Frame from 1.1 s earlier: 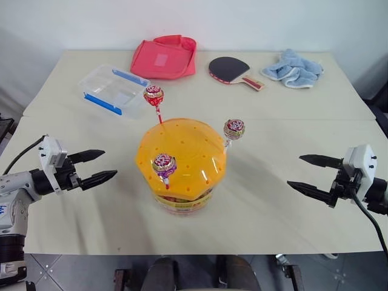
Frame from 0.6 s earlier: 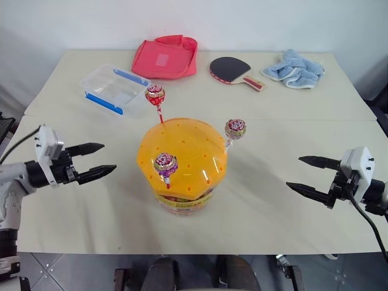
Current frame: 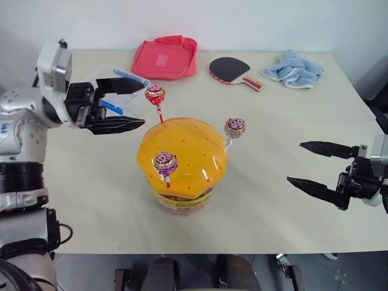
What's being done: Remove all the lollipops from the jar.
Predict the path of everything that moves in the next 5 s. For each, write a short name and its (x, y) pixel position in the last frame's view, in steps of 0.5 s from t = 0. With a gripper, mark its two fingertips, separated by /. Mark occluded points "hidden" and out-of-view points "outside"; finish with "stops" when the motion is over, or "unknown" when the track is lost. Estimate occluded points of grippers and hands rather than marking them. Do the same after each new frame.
red lollipop: (155, 101) (155, 99) (131, 112) (97, 130) (80, 155) stops
purple lollipop: (165, 168) (166, 164) (163, 162) (159, 160) (161, 160) (160, 161) (162, 161) (163, 160) (162, 151) (162, 104) (162, 57)
left gripper: (145, 86)/(145, 122) (173, 92)/(170, 113) (143, 110)/(142, 120) (105, 132)/(105, 135) (81, 159)/(83, 161) (85, 158)/(85, 164) (119, 151)/(112, 174) (154, 143)/(139, 183) (183, 137)/(164, 184) (185, 103)/(175, 130) (187, 70)/(187, 76)
right gripper: (299, 145)/(287, 178) (291, 139)/(274, 175) (289, 138)/(275, 175) (287, 138)/(277, 177) (276, 139)/(269, 178) (272, 136)/(266, 175) (276, 136)/(273, 178) (280, 135)/(279, 181) (282, 134)/(283, 181) (285, 133)/(284, 180) (288, 132)/(286, 178)

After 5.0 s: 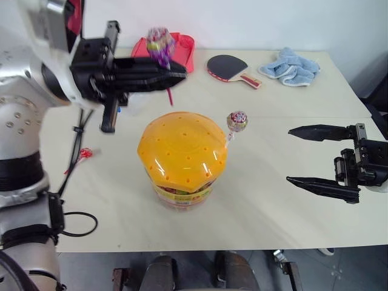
purple lollipop: (162, 57) (102, 133) (85, 173) (83, 155) (79, 155) (78, 156) hidden hidden hidden hidden hidden
gold lollipop with white stick: (236, 126) (236, 126) (236, 126) (236, 126) (235, 126) (234, 121) (239, 101) (245, 81) (311, 70) (318, 164) (284, 159)
left gripper: (187, 70)/(187, 76) (109, 138)/(110, 139) (89, 176)/(90, 179) (74, 165)/(90, 183) (104, 131)/(110, 158) (134, 108)/(128, 142) (135, 111)/(128, 147) (136, 113)/(127, 152) (130, 120)/(121, 157) (125, 132)/(118, 169) (109, 122)/(113, 153)
right gripper: (288, 132)/(286, 178) (292, 133)/(290, 178) (289, 133)/(286, 176) (290, 132)/(287, 176) (276, 118)/(269, 159) (257, 102)/(247, 137) (243, 91)/(237, 113) (230, 80)/(226, 89) (299, 75)/(297, 78) (312, 164)/(309, 166) (316, 161)/(298, 169)

